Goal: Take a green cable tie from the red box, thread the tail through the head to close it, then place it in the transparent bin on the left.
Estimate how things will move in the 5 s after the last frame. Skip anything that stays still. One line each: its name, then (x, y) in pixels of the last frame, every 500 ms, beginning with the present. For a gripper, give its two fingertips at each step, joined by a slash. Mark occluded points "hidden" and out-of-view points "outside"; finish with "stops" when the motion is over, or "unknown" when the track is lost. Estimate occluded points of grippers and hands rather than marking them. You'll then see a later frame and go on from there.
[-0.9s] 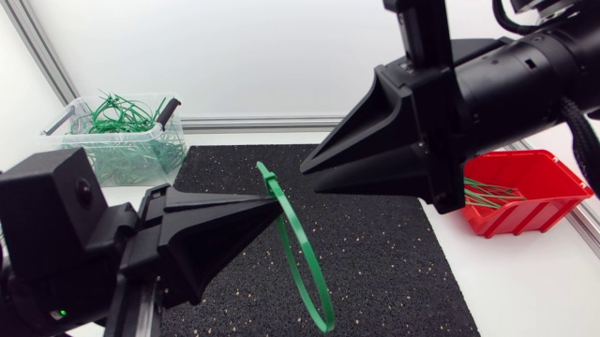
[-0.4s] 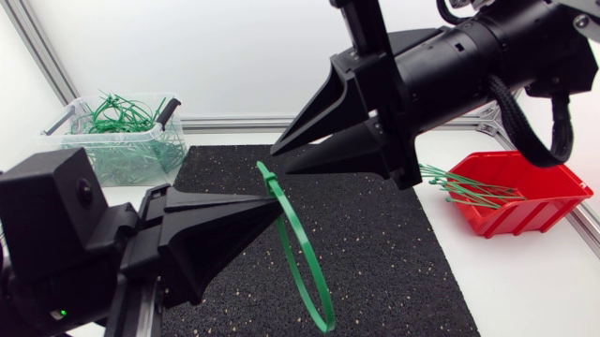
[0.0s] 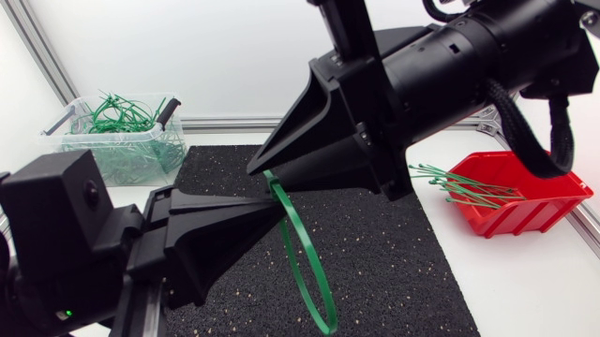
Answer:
green cable tie: (303, 254) (300, 263) (296, 253) (291, 268) (215, 194) (130, 95) (111, 91) (119, 117) stops
robot's left gripper: (288, 209)/(288, 210) (289, 217)/(289, 218) (283, 219)/(283, 219) (281, 228)/(281, 229) (211, 176)/(211, 176) (95, 67)/(95, 67) (95, 55)/(97, 55) (93, 80)/(130, 85) (73, 105)/(120, 112) (63, 145)/(116, 151) (63, 181)/(117, 184)
robot's right gripper: (240, 172)/(257, 191) (249, 168)/(250, 170) (243, 176)/(243, 176) (247, 183)/(247, 183) (311, 180)/(346, 199) (379, 158)/(421, 161) (409, 152)/(453, 150) (431, 145)/(478, 143) (480, 144)/(533, 140) (507, 155)/(571, 151) (483, 189)/(541, 186)

